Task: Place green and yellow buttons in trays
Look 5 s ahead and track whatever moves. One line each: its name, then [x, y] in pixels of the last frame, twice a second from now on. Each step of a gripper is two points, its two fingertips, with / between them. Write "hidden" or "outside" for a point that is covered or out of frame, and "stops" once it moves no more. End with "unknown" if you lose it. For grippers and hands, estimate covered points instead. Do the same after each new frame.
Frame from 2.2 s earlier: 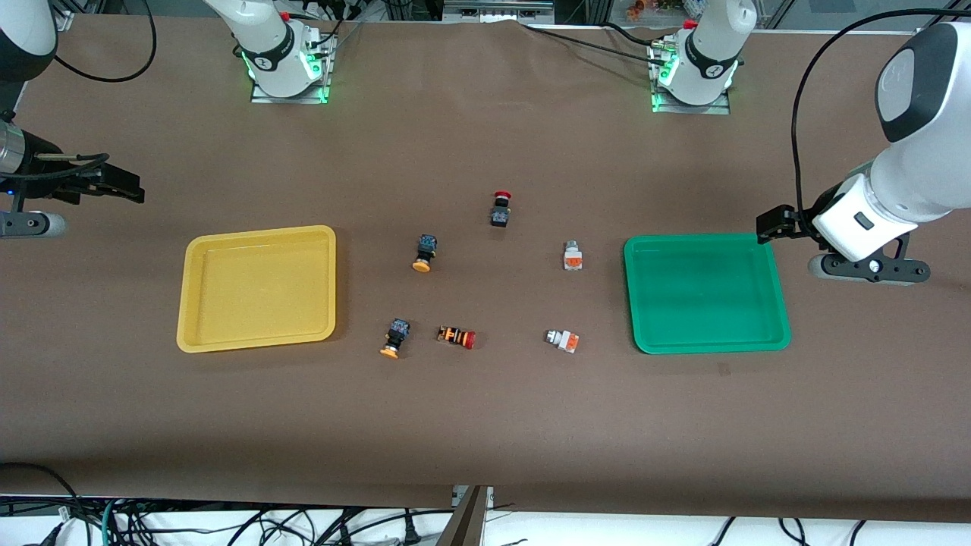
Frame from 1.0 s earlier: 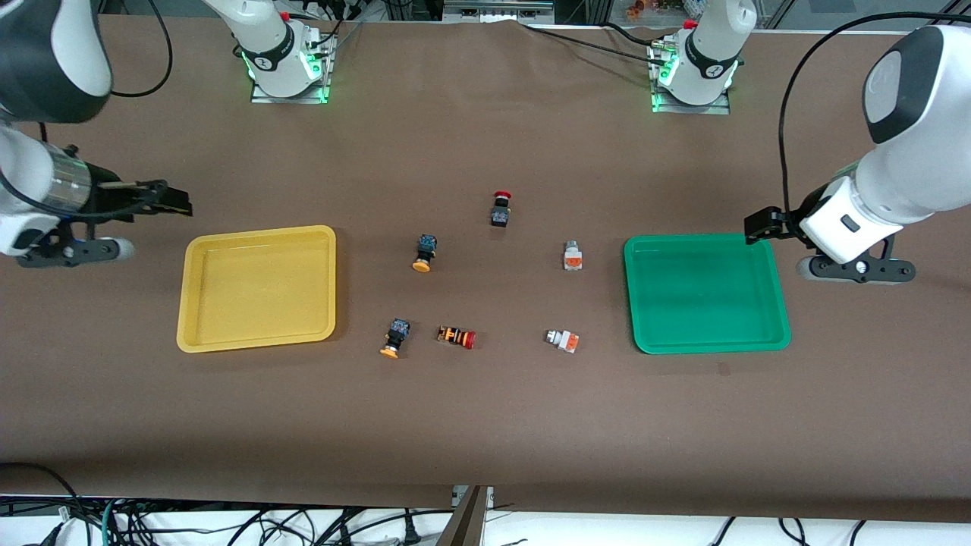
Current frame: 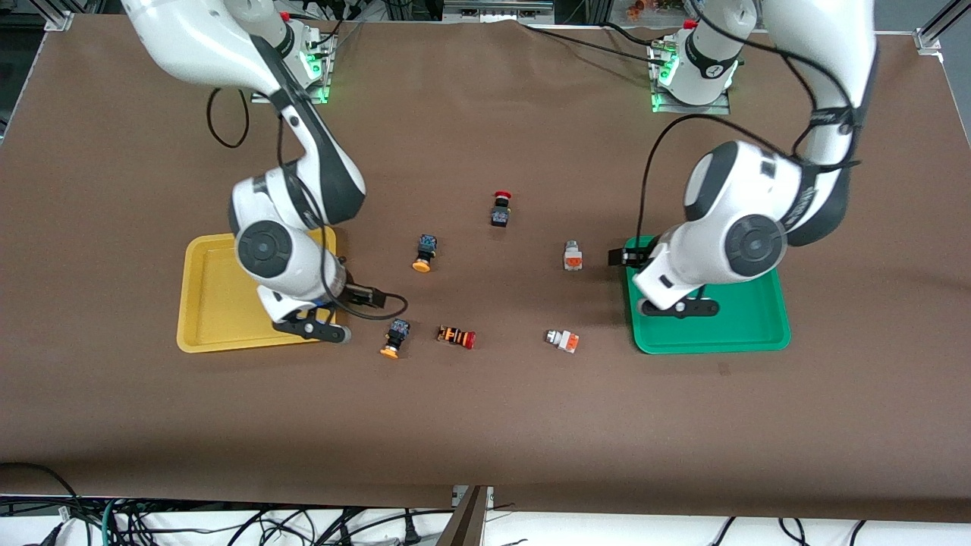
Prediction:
yellow push button with black body: [394, 338] [394, 338] [394, 338] [383, 339] [338, 329] [270, 308] [247, 290] [238, 282] stops
white and orange button: [572, 256] hidden hidden hidden hidden hidden [678, 267] [679, 280] [680, 302] stops
robot's left gripper: [616, 260]/[661, 260] [571, 268]/[613, 266] [554, 268]/[593, 267] [551, 259]/[589, 258] [559, 259]/[578, 258] [565, 259]/[582, 259] [630, 262]/[648, 263] [686, 287]/[704, 292] [669, 305]/[685, 310] [661, 305]/[696, 313] [657, 303]/[698, 294]
robot's right gripper: [333, 296]/[375, 305] [370, 315]/[405, 329] [386, 317]/[412, 327] [388, 326]/[403, 330] [327, 312]/[344, 313] [254, 284]/[272, 284] [232, 267]/[249, 268] [228, 263]/[246, 265] [221, 269]/[262, 270] [300, 261]/[340, 269] [383, 246]/[420, 258]

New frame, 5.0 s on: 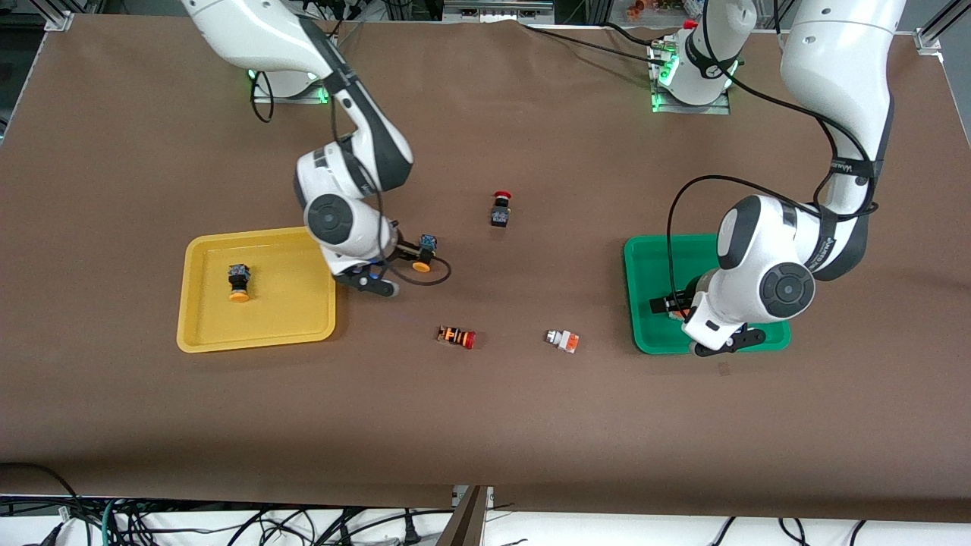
yellow push button with black body: [425, 253] [425, 253] [425, 253] [376, 263] [325, 273] [290, 281] stops
white and orange button: [563, 340] [563, 340] [563, 340] [562, 340] [562, 341] [566, 338] [578, 331] hidden [699, 314] [729, 316] [724, 317]
robot's left gripper: [656, 304]/[697, 294] [614, 316]/[643, 285] [573, 356]/[586, 317] [555, 358]/[566, 322] [556, 354]/[561, 334] [556, 354]/[561, 338] [577, 338]/[585, 322] [625, 326]/[640, 314] [681, 323]/[700, 318] [726, 317]/[745, 319] [711, 318]/[730, 320]
robot's right gripper: [384, 246]/[421, 258] [404, 246]/[440, 257] [411, 251]/[439, 260] [410, 257]/[427, 261] [316, 278]/[334, 278] [280, 283]/[297, 281] [265, 293]/[302, 289] [221, 293]/[265, 288] [168, 273]/[217, 267] [101, 207]/[159, 198] [77, 176]/[138, 169]

